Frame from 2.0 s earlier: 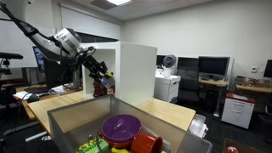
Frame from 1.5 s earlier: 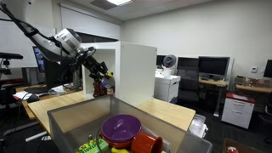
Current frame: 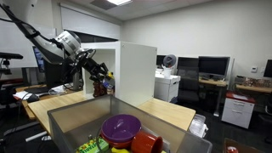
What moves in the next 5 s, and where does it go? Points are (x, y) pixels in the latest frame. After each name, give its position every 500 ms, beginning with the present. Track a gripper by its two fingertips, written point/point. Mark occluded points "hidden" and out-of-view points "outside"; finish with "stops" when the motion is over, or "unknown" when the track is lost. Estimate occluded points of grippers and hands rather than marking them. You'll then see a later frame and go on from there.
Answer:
brown sauce bottle: (97, 88) (97, 88) (97, 88) (97, 88) (97, 88) (97, 88) (97, 88) (94, 89) (90, 93) (83, 101) (76, 110)
gripper: (110, 79)/(107, 83) (112, 77)/(109, 81) (113, 77)/(110, 81) (114, 76)/(111, 80) (114, 76)/(112, 79) (114, 76)/(112, 79) (115, 74)/(111, 80) (113, 72)/(106, 81) (109, 72)/(102, 82) stops

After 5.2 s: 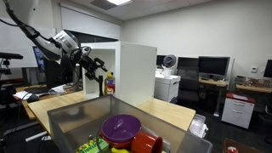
gripper: (107, 71)/(100, 81) (103, 72)/(96, 81) (96, 73)/(88, 80) (94, 71)/(85, 77) (90, 72)/(81, 76) (87, 73)/(78, 77) (88, 72)/(79, 76) (90, 69)/(79, 74) (89, 69)/(79, 75) (85, 73)/(76, 77) (80, 79)/(71, 83)

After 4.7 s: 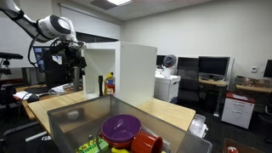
gripper: (83, 75)/(74, 79) (76, 83)/(68, 86) (70, 90)/(63, 91) (65, 97)/(60, 97) (61, 104)/(58, 103) (58, 109)/(56, 107) (55, 117)/(55, 114) (57, 118)/(57, 116) (58, 119)/(57, 116) (57, 121)/(56, 119) (56, 122)/(56, 121)

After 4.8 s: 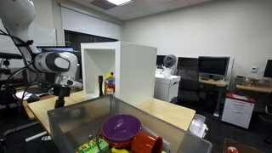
brown sauce bottle: (74, 114) (74, 113) (74, 110) (76, 108) (78, 106) (81, 104) (82, 100) (83, 93) (84, 88) (85, 86) (87, 87)
gripper: (56, 122)/(56, 120) (58, 120)/(57, 119) (60, 113)/(60, 112) (62, 107)/(61, 106) (66, 102)/(66, 101) (69, 99)/(69, 99) (71, 96)/(71, 95) (73, 90)/(72, 90) (75, 83)/(73, 84) (77, 82)/(75, 82) (79, 83)/(77, 83)

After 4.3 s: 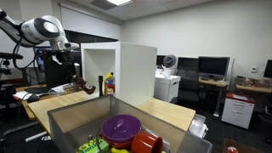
brown sauce bottle: (85, 85) (86, 86) (87, 87) (88, 88) (91, 88) (91, 88) (90, 89) (90, 88) (91, 88) (90, 86) (89, 86)
gripper: (76, 82)/(74, 82) (78, 83)/(76, 83) (80, 84)/(78, 84) (82, 84)/(79, 84) (85, 84)/(82, 84) (86, 85)/(84, 84) (84, 85)/(81, 85) (86, 84)/(82, 84) (86, 84)/(83, 84) (85, 82)/(82, 82) (83, 81)/(80, 81)

